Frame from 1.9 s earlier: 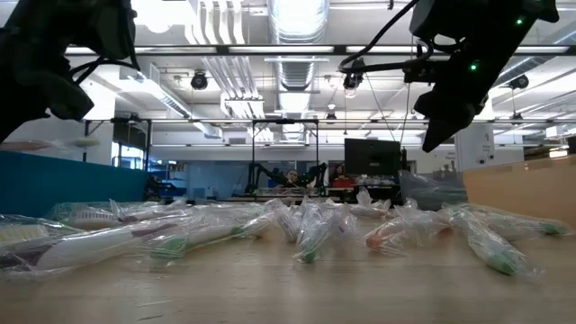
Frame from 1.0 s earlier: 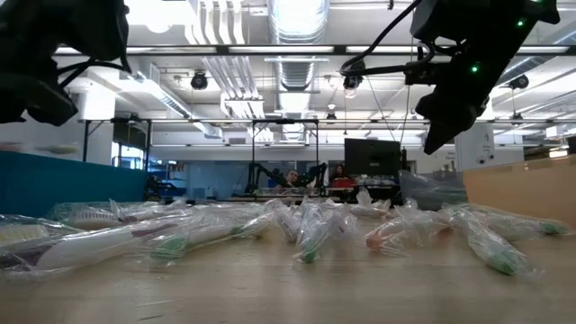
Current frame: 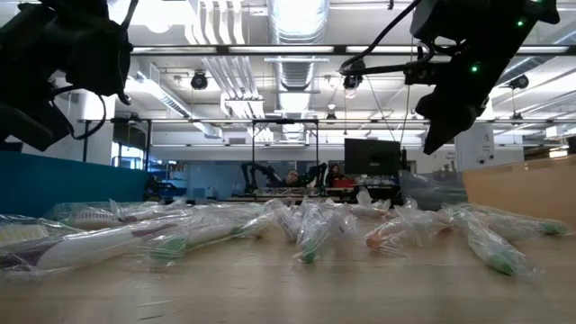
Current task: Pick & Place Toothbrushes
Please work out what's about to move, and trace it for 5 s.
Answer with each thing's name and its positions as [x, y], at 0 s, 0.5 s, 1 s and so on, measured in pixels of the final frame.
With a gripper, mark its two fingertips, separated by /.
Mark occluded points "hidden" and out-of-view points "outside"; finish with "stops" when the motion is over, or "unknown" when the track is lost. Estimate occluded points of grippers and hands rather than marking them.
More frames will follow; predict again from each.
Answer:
robot's left gripper: outside outside outside [195, 120]/[197, 114] [287, 76]/[288, 70] [303, 102]/[305, 100] [289, 112]/[290, 111] [283, 105]/[284, 104] stops
robot's right gripper: [427, 153]/[427, 153] [426, 153]/[426, 153] [426, 153]/[426, 153] [425, 152]/[425, 152] [418, 154]/[418, 154] [381, 142]/[381, 142] [356, 114]/[356, 114] [355, 108]/[355, 108] [347, 160]/[347, 160] [352, 186]/[333, 179] [361, 224]/[331, 214]

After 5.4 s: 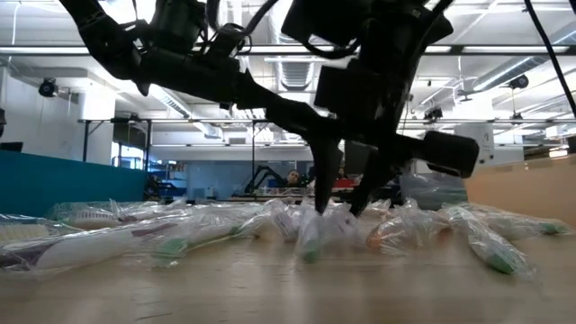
wrapped purple toothbrush: [338, 224] [332, 227] [331, 224] [346, 144] [373, 43] [458, 48] [519, 60] [549, 82] [550, 134] [549, 167] hidden
wrapped green toothbrush: [311, 237] [295, 234] [284, 231] stops
robot's right gripper: [344, 225]/[322, 216] [358, 235]/[347, 232] [358, 233]/[356, 232] [370, 149]/[367, 148] [389, 46]/[387, 47] [461, 46]/[462, 48] [534, 58]/[536, 59] outside outside [563, 186]/[566, 187] outside

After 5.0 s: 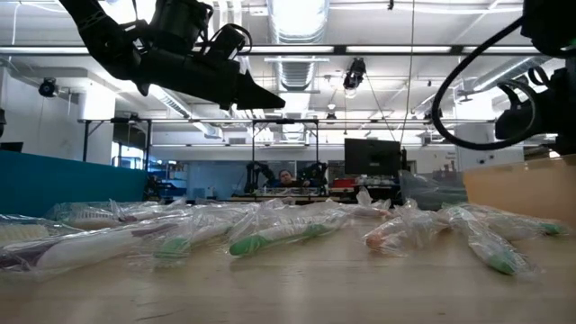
robot's left gripper: [282, 104]/[283, 103] [282, 103]/[283, 103] [282, 103]/[284, 102] [282, 103]/[284, 102] [282, 103]/[284, 102] [282, 103]/[284, 102] [282, 103]/[283, 103] [281, 108]/[282, 107] [277, 120]/[278, 119] [275, 126]/[275, 125] [274, 128]/[274, 127]
robot's right gripper: outside outside outside [573, 152]/outside [478, 78]/[481, 81] [428, 36]/[430, 38] [396, 18]/[399, 21] [435, 68]/[439, 71] [479, 160]/[486, 161] [462, 196]/[498, 203] [454, 216]/[501, 227]

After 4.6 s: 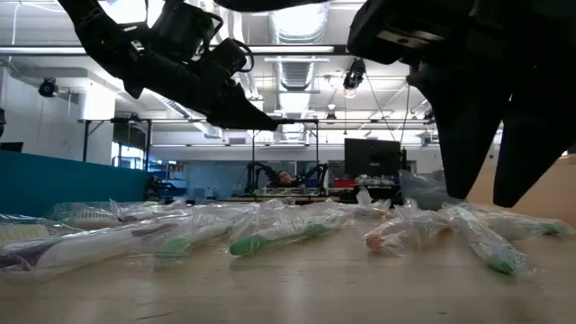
wrapped green toothbrush: [486, 241] [490, 241] [490, 231] [463, 173] [443, 94] [443, 92] [446, 95] [460, 122] [458, 143] [448, 159] [445, 175]
wrapped orange toothbrush: [407, 231] [406, 231] [393, 231] [344, 230] stops
robot's left gripper: [274, 127]/[274, 126] [274, 128]/[274, 127] [273, 129]/[273, 128] [273, 130]/[273, 129] [273, 130]/[273, 129] [272, 132]/[272, 130] [272, 132]/[272, 130] [272, 132]/[272, 130] [273, 130]/[273, 128] [278, 121]/[278, 120] [281, 112]/[282, 110]
robot's right gripper: [458, 196]/[500, 204] [455, 227]/[500, 238] [482, 250]/[499, 253] [484, 172]/[489, 174] [441, 98]/[443, 99] [451, 97]/[452, 96] [464, 99]/[465, 99] [479, 123]/[480, 122] [476, 146]/[477, 145] [470, 157]/[470, 156] [467, 177]/[468, 176]

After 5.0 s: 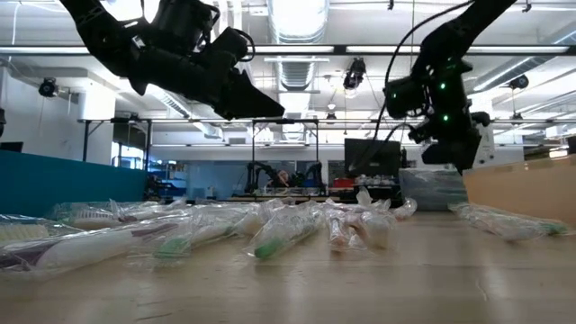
wrapped green toothbrush: [445, 175] [444, 183] [443, 190] [443, 195] stops
robot's left gripper: [281, 112]/[282, 110] [281, 112]/[282, 110] [281, 112]/[282, 110] [281, 112]/[282, 110] [281, 112]/[282, 110] [281, 112]/[282, 110] [281, 113]/[281, 112] [281, 113]/[282, 111] [279, 118]/[281, 114] [249, 89]/[254, 86] [199, 99]/[202, 97]
robot's right gripper: [467, 177]/[468, 176] [476, 193]/[477, 192] [468, 184]/[473, 178] [460, 164]/[469, 157] [428, 103]/[439, 104] [394, 38]/[397, 40] [386, 37]/[386, 37] [382, 45]/[382, 45] [392, 64]/[392, 64] [406, 69]/[406, 69] [405, 67]/[405, 67]

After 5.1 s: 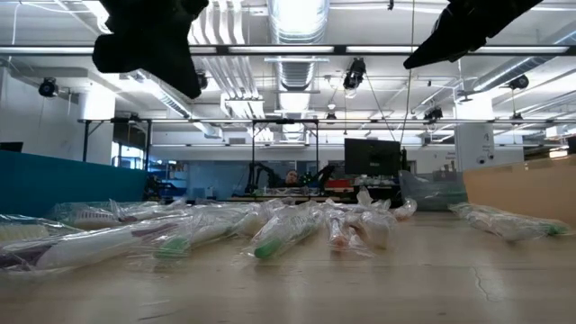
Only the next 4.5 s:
wrapped yellow-bristled toothbrush: [117, 230] [117, 230] [117, 230] [116, 230] [119, 187] [134, 76] [125, 13] [78, 37] [39, 68] [27, 76]
wrapped purple toothbrush: [95, 244] [95, 244] [94, 245] [93, 246] [90, 247] [84, 248] stops
robot's left gripper: [197, 95]/[198, 94] [165, 174]/[173, 171] [161, 205]/[173, 203] [162, 230]/[174, 231] [174, 219]/[178, 218] [219, 91]/[221, 88] outside [76, 21]/[70, 20] [29, 56]/[24, 56] outside
robot's right gripper: [405, 67]/[405, 67] [404, 68]/[404, 68] [405, 70]/[405, 70] [405, 70]/[405, 70] [405, 71]/[405, 71] [406, 75]/[406, 75] [406, 76]/[406, 76] [407, 80]/[407, 80] [409, 87]/[409, 87] [408, 87]/[408, 87]

